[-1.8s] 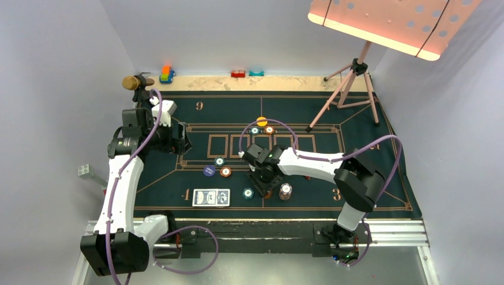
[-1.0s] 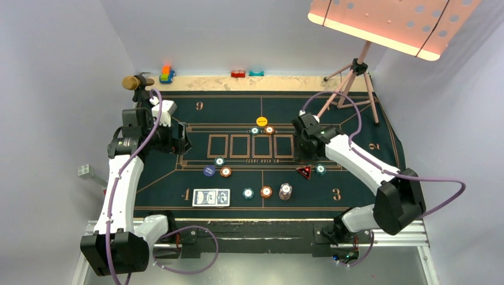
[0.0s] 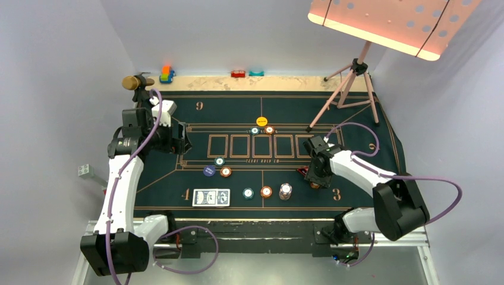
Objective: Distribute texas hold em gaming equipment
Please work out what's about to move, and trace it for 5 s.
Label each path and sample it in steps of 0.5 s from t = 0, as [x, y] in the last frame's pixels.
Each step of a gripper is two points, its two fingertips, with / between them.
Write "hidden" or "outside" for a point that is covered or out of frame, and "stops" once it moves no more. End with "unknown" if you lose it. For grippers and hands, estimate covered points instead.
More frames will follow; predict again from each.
pink and white poker chip: [286, 189] [286, 189] [286, 189] [286, 189] [286, 189] [286, 189] [286, 189] [286, 189] [271, 173] [237, 155] [232, 153]
robot's right gripper: [311, 183]/[320, 186] [309, 180]/[321, 185] [297, 169]/[314, 173] [275, 184]/[296, 180] [277, 188]/[294, 185] [279, 188]/[291, 186] [280, 189]/[291, 187] [281, 189]/[290, 188] [267, 171]/[276, 169] [234, 153]/[242, 151] [228, 152]/[236, 150]

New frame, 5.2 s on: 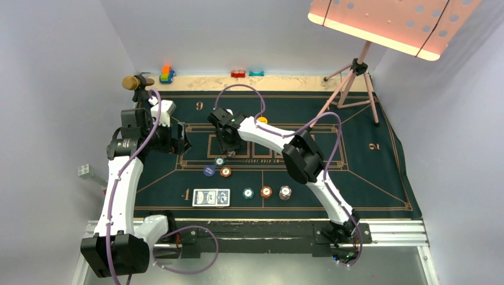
pink and white poker chip: [285, 191] [285, 191] [285, 191] [285, 191] [285, 191] [285, 191] [285, 191] [285, 191] [283, 185] [277, 159] [271, 138]
robot's right gripper: [227, 152]/[235, 149] [225, 153]/[234, 150] [222, 153]/[235, 149] [253, 149]/[271, 145] [277, 186]/[297, 181] [275, 193]/[293, 189] [278, 193]/[291, 190] [281, 192]/[290, 190] [280, 188]/[289, 186] [278, 148]/[286, 148] [267, 138]/[275, 137]

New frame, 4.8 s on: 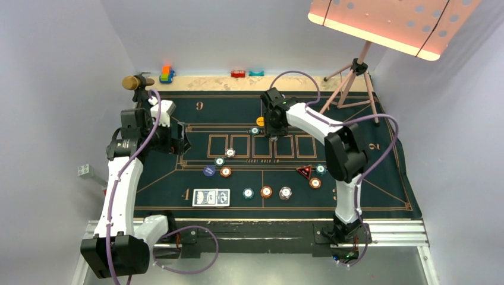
pink and white poker chip: [285, 193] [285, 193] [285, 193] [285, 193] [285, 193] [285, 193] [286, 192] [289, 186] [292, 181] [295, 169] [296, 157]
robot's right gripper: [269, 137]/[278, 136] [263, 138]/[271, 137] [259, 137]/[269, 136] [260, 136]/[275, 135] [270, 179]/[289, 174] [274, 191]/[291, 187] [277, 192]/[288, 189] [279, 192]/[288, 189] [281, 190]/[289, 188] [290, 164]/[299, 164] [295, 153]/[303, 154]

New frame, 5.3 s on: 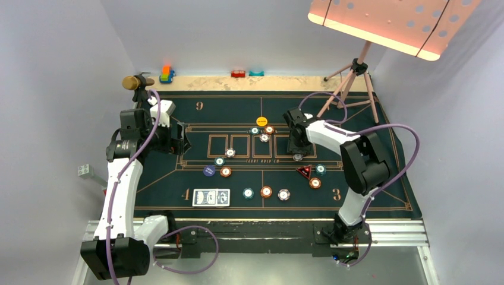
blue-backed deck of cards: [211, 198] [211, 198] [211, 198] [211, 198] [211, 198] [211, 198] [211, 197] [213, 191] [230, 161] [232, 158] [233, 157]
robot's left gripper: [169, 140]/[190, 144] [171, 139]/[191, 145] [187, 148]/[202, 164] [200, 178]/[202, 200] [206, 183]/[204, 205] [208, 184]/[206, 206] [210, 188]/[207, 204] [212, 181]/[211, 197] [224, 151]/[227, 169] stops
robot's right gripper: [295, 154]/[303, 155] [293, 154]/[308, 157] [293, 141]/[309, 145] [286, 138]/[303, 141] [285, 139]/[302, 141] [284, 139]/[301, 141] [284, 139]/[301, 141] [278, 139]/[294, 142] [260, 147]/[270, 149] [239, 152]/[246, 153] [231, 152]/[235, 153]

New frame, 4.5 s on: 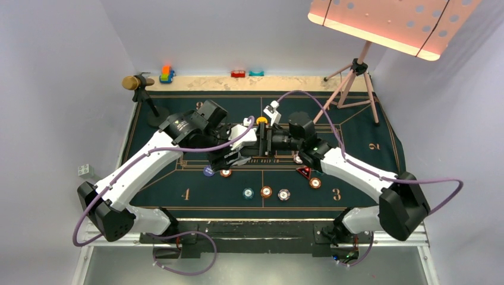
robot's right gripper: [239, 153]/[245, 154] [231, 153]/[234, 154] [231, 154]/[232, 154] [230, 152]/[231, 153] [230, 152]/[232, 153] [231, 153]/[236, 156] stops

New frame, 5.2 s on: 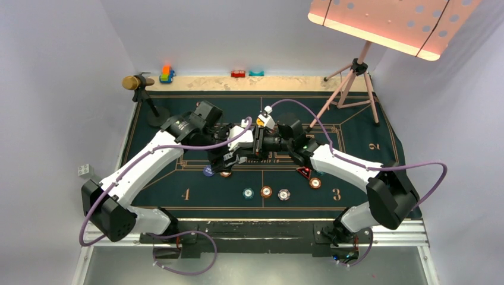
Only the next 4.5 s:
robot's right gripper: [234, 155]/[235, 156] [234, 155]/[236, 158] [234, 150]/[240, 154] [229, 152]/[232, 154] [230, 152]/[231, 153] [229, 149]/[230, 150] [229, 151]/[234, 155] [233, 153]/[236, 154] [238, 154]/[240, 155] [244, 153]/[245, 154]

